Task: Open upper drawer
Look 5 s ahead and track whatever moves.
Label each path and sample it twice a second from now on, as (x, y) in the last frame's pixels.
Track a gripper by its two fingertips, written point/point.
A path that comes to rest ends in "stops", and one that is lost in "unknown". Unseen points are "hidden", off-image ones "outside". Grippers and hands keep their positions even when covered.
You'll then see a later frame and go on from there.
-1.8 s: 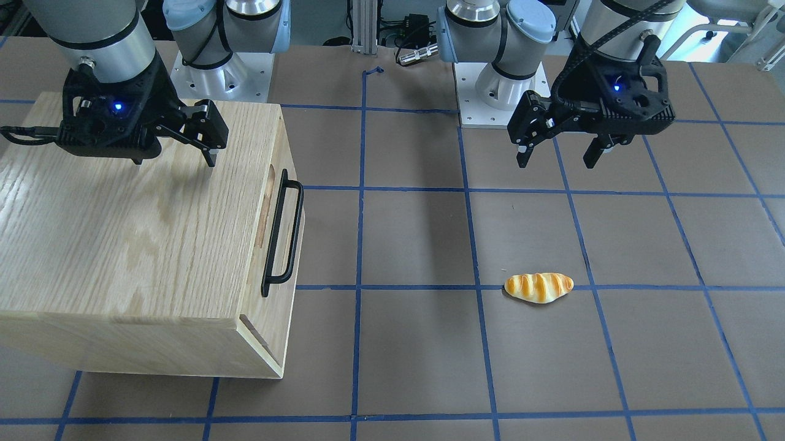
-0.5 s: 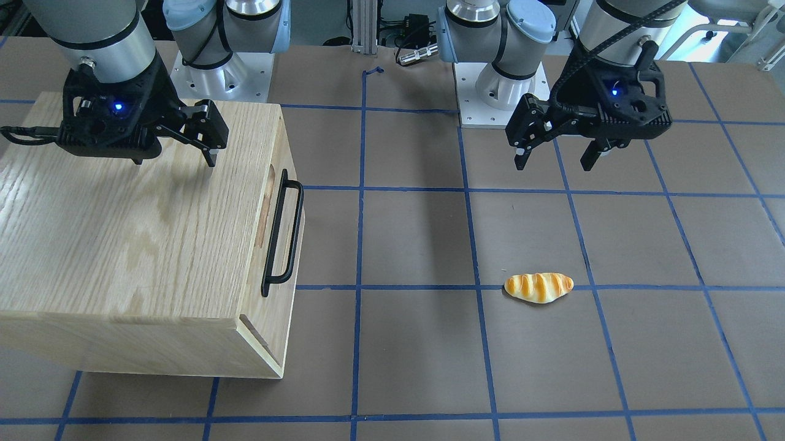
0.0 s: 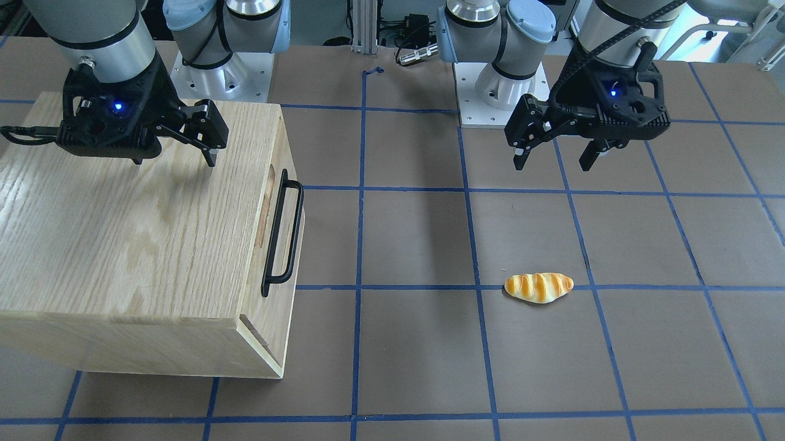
robot's left gripper: (581, 162)/(519, 164) (578, 165)/(516, 167) (545, 178)/(486, 179) (477, 199)/(420, 198) (401, 204)/(345, 199) (361, 215)/(305, 206) (342, 227)/(287, 217) (340, 231)/(286, 221) (343, 236)/(289, 226) (343, 238)/(291, 228) (350, 242)/(298, 231)

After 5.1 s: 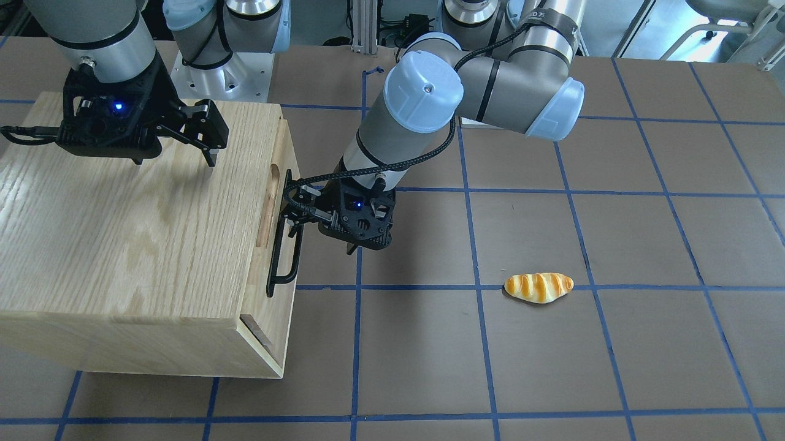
wooden upper drawer with black handle: (194, 238) (211, 238) (227, 238) (244, 238) (282, 238) (305, 238) (326, 239) (337, 239) stops
robot's left gripper: (352, 243)/(300, 231) (360, 247)/(308, 232) (374, 248)/(322, 233) (398, 247)/(346, 234) (430, 244)/(378, 234) (451, 241)/(399, 234) (471, 239)/(420, 233) (487, 235)/(435, 231) (494, 213)/(440, 209) (544, 170)/(482, 168) (562, 136)/(496, 134)

